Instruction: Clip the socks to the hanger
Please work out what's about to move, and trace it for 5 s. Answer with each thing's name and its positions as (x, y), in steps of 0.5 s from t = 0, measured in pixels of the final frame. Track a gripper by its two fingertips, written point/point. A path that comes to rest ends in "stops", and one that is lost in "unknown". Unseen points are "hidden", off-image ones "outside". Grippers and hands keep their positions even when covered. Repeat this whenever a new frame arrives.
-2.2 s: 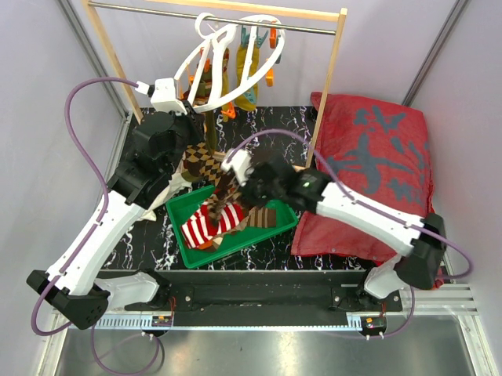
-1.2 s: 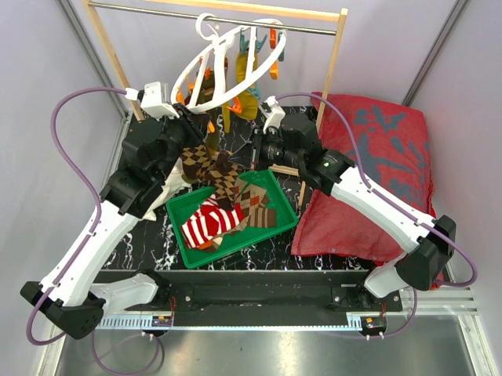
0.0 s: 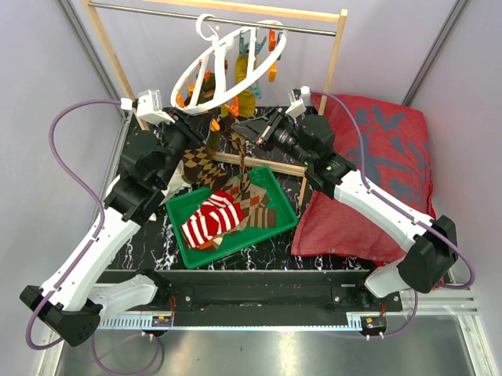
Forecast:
dark brown argyle sock: (239, 153) (242, 152) (243, 153) (238, 154) (239, 152) (238, 155) (219, 159) (214, 158) stops
robot's left gripper: (206, 114)/(210, 113) (208, 115)/(212, 114) (209, 115)/(213, 114) (209, 114)/(213, 112) (211, 114)/(214, 112) (205, 119)/(222, 114) (199, 118)/(215, 112) (191, 118)/(208, 111) (187, 118)/(204, 112) stops
robot's right gripper: (234, 126)/(234, 126) (234, 126)/(234, 126) (232, 124)/(232, 124) (232, 123)/(232, 123) (230, 124)/(230, 124) (228, 126)/(228, 126) (232, 131)/(239, 132) (245, 124)/(253, 113) (230, 121)/(233, 106) (222, 121)/(223, 110) (223, 121)/(224, 117)

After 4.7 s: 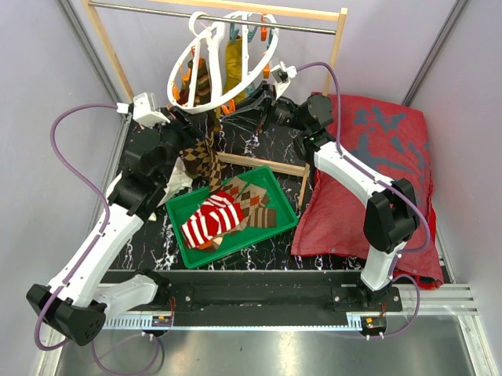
white round clip hanger: (223, 61) (231, 63) (251, 70) (250, 69) (248, 68) (246, 68) (241, 67) (241, 67) (241, 67) (243, 65) (245, 63)
dark brown argyle sock: (213, 159) (209, 158) (204, 152) (215, 148) (209, 149) (206, 150) (200, 149) (205, 145) (203, 146) (205, 146) (207, 146)
robot's left gripper: (186, 119)/(203, 113) (183, 116)/(202, 111) (172, 111)/(195, 106) (164, 115)/(187, 107) (194, 121)/(211, 115) (202, 118)/(210, 114) (201, 112)/(202, 111) (199, 111)/(200, 111) (199, 111)/(200, 111) stops
robot's right gripper: (222, 117)/(223, 112) (219, 124)/(220, 120) (207, 124)/(210, 119) (204, 124)/(207, 120) (203, 125)/(206, 120) (203, 124)/(207, 120) (205, 161)/(218, 143) (228, 206)/(245, 187) (232, 214)/(251, 206) (235, 216)/(247, 218) (239, 220)/(240, 220)

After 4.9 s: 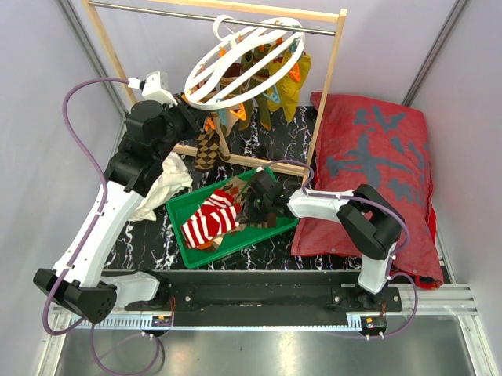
dark brown argyle sock: (207, 146) (206, 145) (206, 147) (208, 148) (206, 150) (203, 153) (206, 153) (205, 154) (205, 158) (205, 161) (184, 148)
red and white striped sock: (211, 224) (212, 221) (215, 213) (225, 194) (229, 174) (229, 157) (230, 157) (230, 153) (227, 147) (224, 141) (193, 146)
robot's left gripper: (203, 113)/(204, 112) (203, 112)/(204, 112) (203, 111)/(205, 111) (209, 113)/(210, 112) (218, 111)/(219, 111) (217, 112)/(218, 112) (216, 113)/(217, 113) (216, 114)/(218, 114) (213, 115)/(222, 115) (203, 114)/(218, 113) (196, 112)/(211, 109)
robot's right gripper: (238, 220)/(241, 221) (240, 207)/(240, 207) (240, 189)/(240, 189) (241, 165)/(241, 165) (231, 141)/(231, 141) (233, 134)/(233, 134) (234, 132)/(234, 132) (233, 128)/(233, 128) (232, 121)/(232, 121) (227, 124)/(234, 114) (233, 123)/(247, 107)

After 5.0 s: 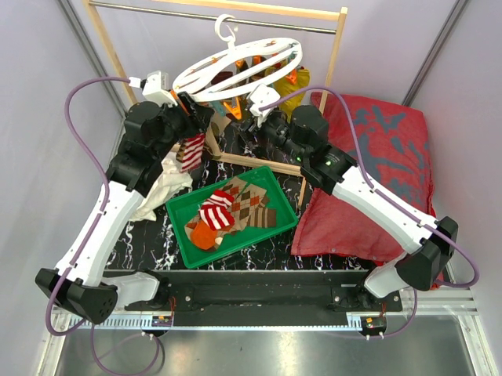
dark brown argyle sock: (183, 147) (197, 151) (193, 152) (201, 151) (199, 151) (199, 151) (197, 150) (197, 149) (196, 146) (196, 144) (193, 143)
red and white striped sock: (191, 146) (208, 141) (202, 147) (212, 143) (209, 143) (209, 145) (207, 150) (207, 148) (209, 146) (206, 143) (209, 148)
robot's left gripper: (196, 112)/(211, 109) (190, 112)/(204, 109) (185, 119)/(200, 116) (188, 119)/(203, 116) (188, 119)/(203, 116) (189, 120)/(206, 118) (196, 117)/(213, 120) (209, 116)/(223, 115) (215, 112)/(224, 111) (218, 110)/(224, 110) (220, 110)/(225, 111)
robot's right gripper: (233, 123)/(247, 107) (221, 125)/(236, 107) (219, 133)/(233, 115) (219, 120)/(234, 105) (223, 114)/(225, 113) (221, 119)/(222, 117) (217, 128)/(218, 126) (216, 130)/(217, 129) (216, 130)/(218, 129) (217, 140)/(223, 134) (234, 181)/(248, 169)

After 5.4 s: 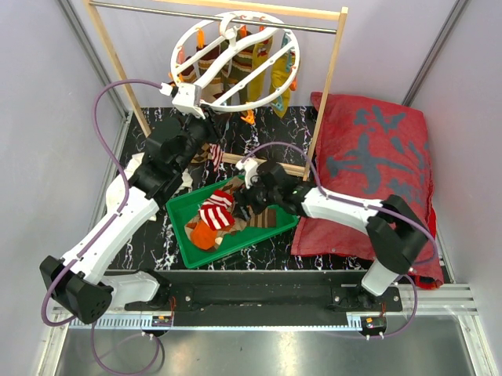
white round clip hanger: (235, 62) (241, 62) (243, 62) (243, 62) (244, 63) (245, 63) (246, 63) stops
red and white striped sock: (217, 210) (217, 207) (228, 202) (256, 208) (268, 217) (271, 218) (271, 219) stops
robot's right gripper: (233, 215)/(245, 203) (221, 218)/(221, 217) (214, 187)/(214, 187) (269, 210)/(269, 210) (279, 206)/(291, 199) (261, 218)/(264, 210) (253, 226)/(254, 220) (252, 218)/(252, 218) (251, 209)/(251, 209) (249, 219)/(252, 215) (252, 212)/(252, 212)

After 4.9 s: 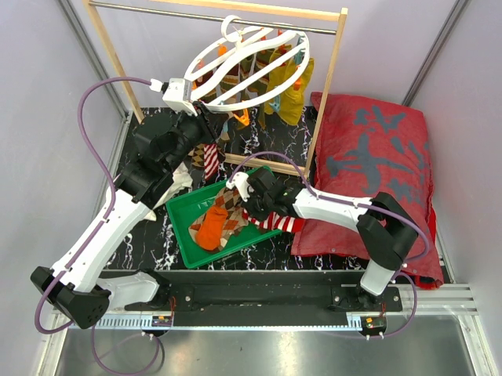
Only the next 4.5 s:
red and white striped sock: (274, 220) (277, 218) (268, 204) (245, 169) (238, 155) (238, 157) stops
robot's right gripper: (251, 214)/(252, 214) (253, 205)/(253, 205) (252, 188)/(252, 188) (243, 154)/(243, 154) (237, 142)/(237, 142) (234, 142)/(234, 142) (235, 141)/(235, 141) (236, 141)/(236, 141) stops

